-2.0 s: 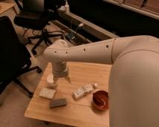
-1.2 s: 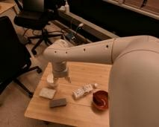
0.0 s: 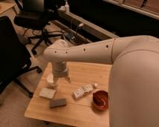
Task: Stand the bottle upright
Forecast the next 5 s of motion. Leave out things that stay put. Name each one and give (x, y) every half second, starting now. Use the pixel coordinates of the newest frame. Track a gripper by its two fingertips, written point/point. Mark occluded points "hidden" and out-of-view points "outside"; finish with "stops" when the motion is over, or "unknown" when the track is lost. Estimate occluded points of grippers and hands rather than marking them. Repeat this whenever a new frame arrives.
robot's right gripper: (56, 83)/(72, 81) (56, 82)/(72, 80) (61, 75)/(76, 75) (70, 70)/(84, 73) (77, 69)/(90, 74) (82, 70)/(94, 77) (85, 73)/(97, 80) (88, 73)/(100, 81) (90, 75)/(101, 82) (91, 78)/(102, 85) (92, 79)/(103, 87)

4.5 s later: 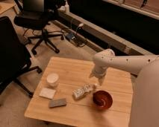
robot's right gripper: (91, 78)/(102, 85) (92, 79)/(103, 87) (92, 80)/(103, 87) (92, 80)/(103, 87) (92, 80)/(103, 87) (93, 80)/(104, 88) (92, 82)/(103, 90) (93, 83)/(103, 92) (93, 84)/(101, 90) (93, 84)/(101, 91) (93, 85)/(101, 91)

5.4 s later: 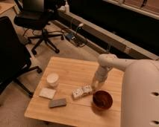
robot's right gripper: (93, 85)/(101, 92) (93, 85)/(100, 92) (93, 85)/(101, 92) (95, 86)/(99, 90) (95, 86)/(99, 90) (94, 85)/(98, 89) (93, 84)/(97, 88) (93, 83)/(97, 86) stops

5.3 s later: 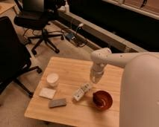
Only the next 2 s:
clear plastic bottle with white label: (83, 91) (84, 89) (84, 88) (84, 85) (83, 83)
robot's right gripper: (93, 81)/(97, 84) (93, 76)/(98, 79) (93, 76)/(98, 80) (93, 76)/(98, 80) (93, 75)/(98, 78)

